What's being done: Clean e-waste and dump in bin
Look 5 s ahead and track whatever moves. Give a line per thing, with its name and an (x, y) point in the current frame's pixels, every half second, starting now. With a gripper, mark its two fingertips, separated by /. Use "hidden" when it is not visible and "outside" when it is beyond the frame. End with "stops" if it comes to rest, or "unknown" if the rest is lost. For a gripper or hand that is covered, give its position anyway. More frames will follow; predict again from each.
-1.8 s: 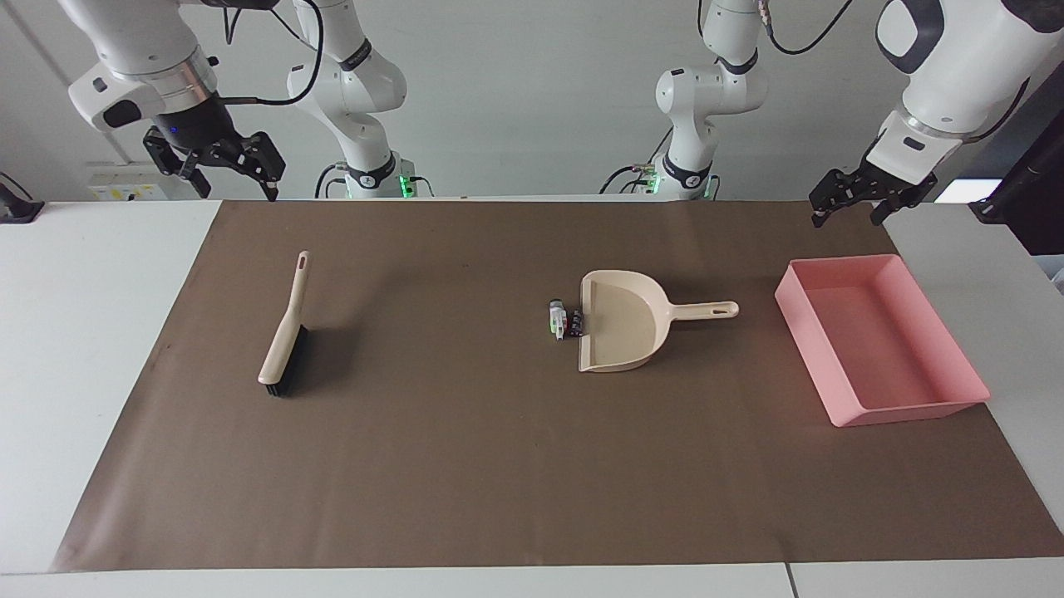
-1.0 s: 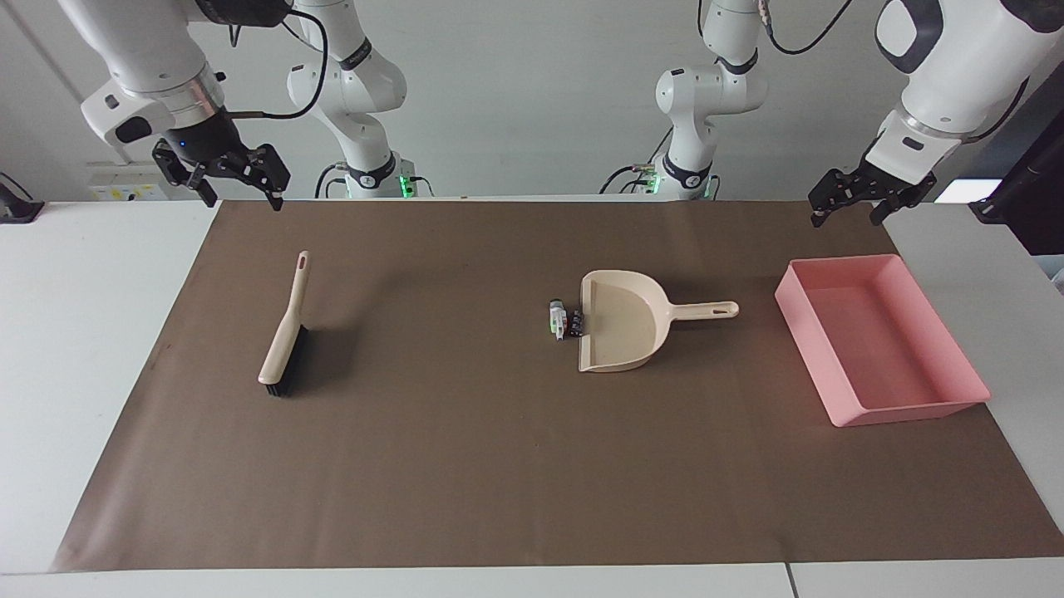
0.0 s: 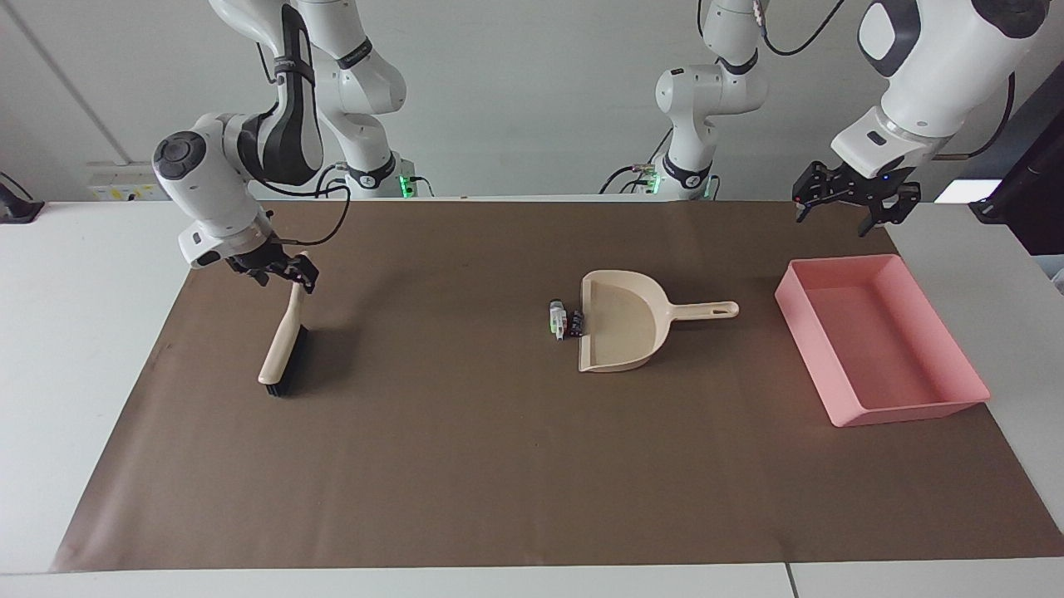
beige hand brush: (286, 336) (286, 336) (286, 336) (286, 336) (290, 331) (323, 314) (403, 295) (476, 287) (525, 290) (572, 289) (595, 278)
white and green electronic switch: (557, 319) (557, 319) (557, 319) (557, 319) (557, 319) (557, 319) (557, 319) (557, 319) (558, 319) (596, 315) (621, 313)
black electronic component: (574, 326) (574, 326) (574, 326) (574, 326) (574, 326) (574, 326) (573, 326) (572, 327) (573, 328) (623, 331) (648, 332)
robot's left gripper: (804, 217)/(862, 231) (782, 234)/(829, 266) (729, 277)/(755, 313) (701, 289)/(716, 323) (683, 295)/(695, 327) (683, 302)/(690, 321) stops
robot's right gripper: (267, 283)/(310, 290) (279, 286)/(320, 292) (279, 289)/(319, 295) (290, 293)/(314, 295) (296, 293)/(308, 293) (321, 266)/(334, 266) (406, 247)/(418, 247) (473, 246)/(485, 246) (517, 252)/(528, 252) (569, 256)/(579, 255) (599, 246)/(610, 245)

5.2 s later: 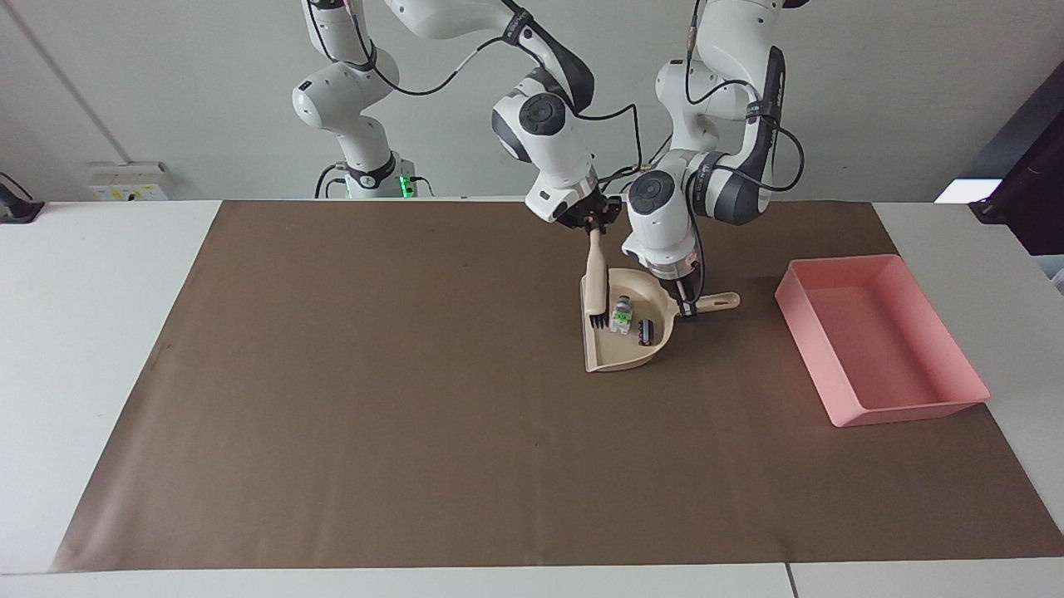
beige hand brush: (595, 272) (498, 269) (338, 301) (267, 320) (272, 329) (278, 333) stops
beige dustpan: (637, 317) (642, 315) (674, 304) (759, 290) (841, 286) (895, 288) (930, 297) (951, 297) (957, 299) (955, 286) (858, 291)
white and green electronic switch: (622, 314) (629, 312) (662, 301) (748, 288) (832, 284) (886, 287) (904, 297) (873, 306) hidden hidden hidden
black electronic component: (645, 332) (662, 331) (694, 324) (781, 313) (865, 308) (921, 308) (939, 309) (905, 304) (841, 330) (835, 337) (838, 339)
robot's left gripper: (689, 306)/(692, 319) (690, 307)/(694, 320) (731, 299)/(736, 313) (824, 286)/(831, 301) (923, 278)/(932, 292) (972, 271)/(981, 286) (1016, 272)/(1025, 288) (1039, 266)/(1047, 282) (1053, 261)/(1062, 278) (1060, 242)/outside (939, 268)/(947, 283)
robot's right gripper: (593, 233)/(604, 232) (501, 223)/(513, 223) (332, 250)/(345, 250) (266, 278)/(279, 277) (274, 290)/(287, 289) (280, 292)/(292, 292) (280, 291)/(297, 290) (254, 294)/(304, 291) (209, 264)/(268, 267) (184, 199)/(245, 210) (188, 205)/(249, 215)

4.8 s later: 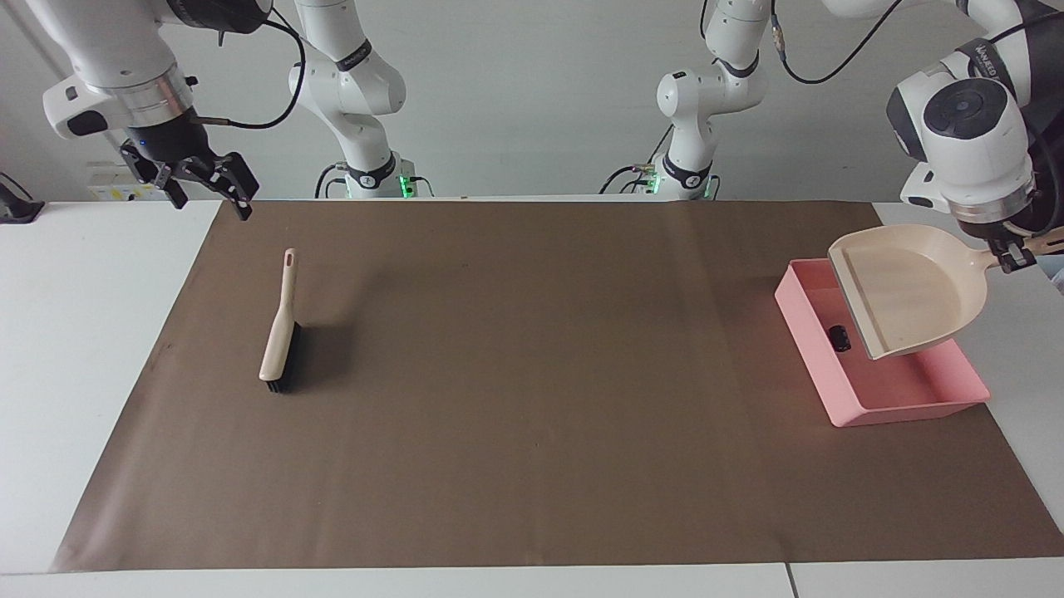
beige dustpan: (919, 287) (780, 295) (663, 304) (630, 316) stops
robot's left gripper: (1008, 249)/(1019, 264) (838, 286)/(841, 302) (717, 293)/(719, 307) (682, 305)/(685, 318) (688, 302)/(692, 320) (732, 282)/(764, 312) (786, 273)/(836, 291) (809, 263)/(863, 266) (839, 236)/(890, 233) (831, 231)/(880, 227) (820, 231)/(871, 225)
robot's right gripper: (182, 203)/(243, 214) (195, 204)/(256, 213) (201, 203)/(262, 212) (213, 195)/(273, 202) stops

